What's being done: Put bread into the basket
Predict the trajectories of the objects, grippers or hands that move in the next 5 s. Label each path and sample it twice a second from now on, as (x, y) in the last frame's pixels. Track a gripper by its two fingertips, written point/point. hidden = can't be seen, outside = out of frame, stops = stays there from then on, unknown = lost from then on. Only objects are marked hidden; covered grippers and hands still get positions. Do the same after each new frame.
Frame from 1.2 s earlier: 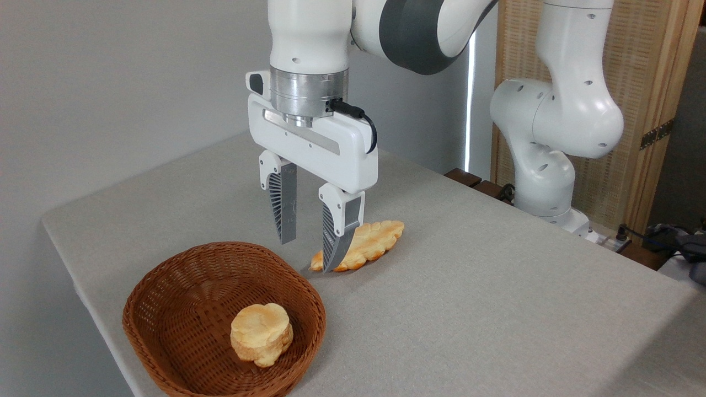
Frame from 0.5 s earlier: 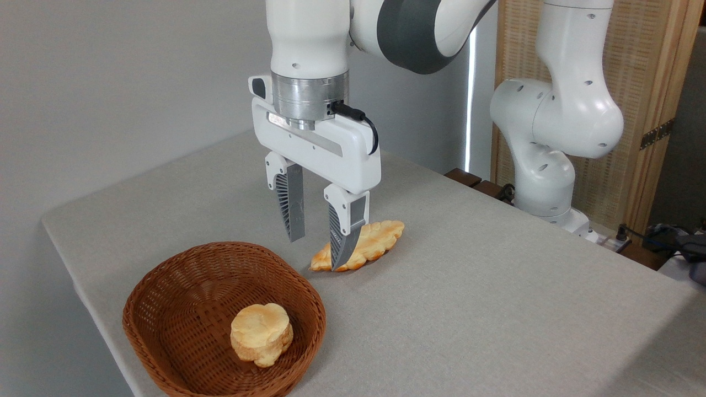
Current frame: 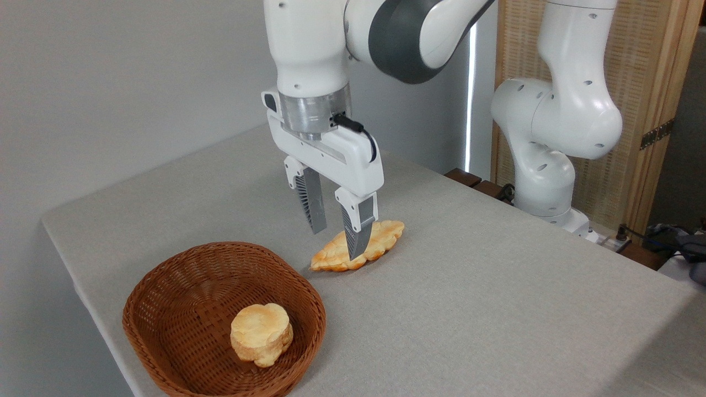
long golden bread: (360, 246) (360, 246) (360, 246) (360, 246) (360, 246) (359, 246) (359, 246) (359, 245) (353, 244) (336, 232) (292, 229)
robot gripper: (316, 234)/(352, 260) (321, 230)/(353, 257) (318, 240)/(347, 267) (323, 247)/(351, 273) (327, 251)/(353, 278) (331, 255)/(349, 272) (332, 255)/(347, 269) (332, 251)/(347, 266) (325, 247)/(340, 261) (307, 232)/(321, 246) (263, 224)/(276, 238)

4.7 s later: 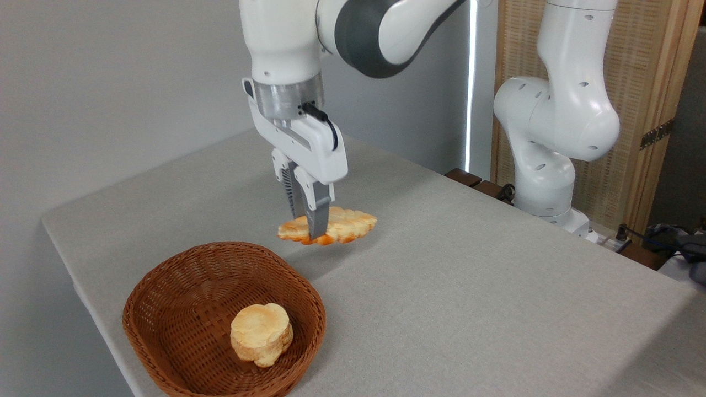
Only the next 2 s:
long golden bread: (328, 226) (268, 230) (231, 230) (215, 273) (198, 315)
robot gripper: (299, 225)/(313, 239) (238, 224)/(250, 237) (202, 222)/(214, 235) (192, 221)/(216, 244) (183, 221)/(218, 254)

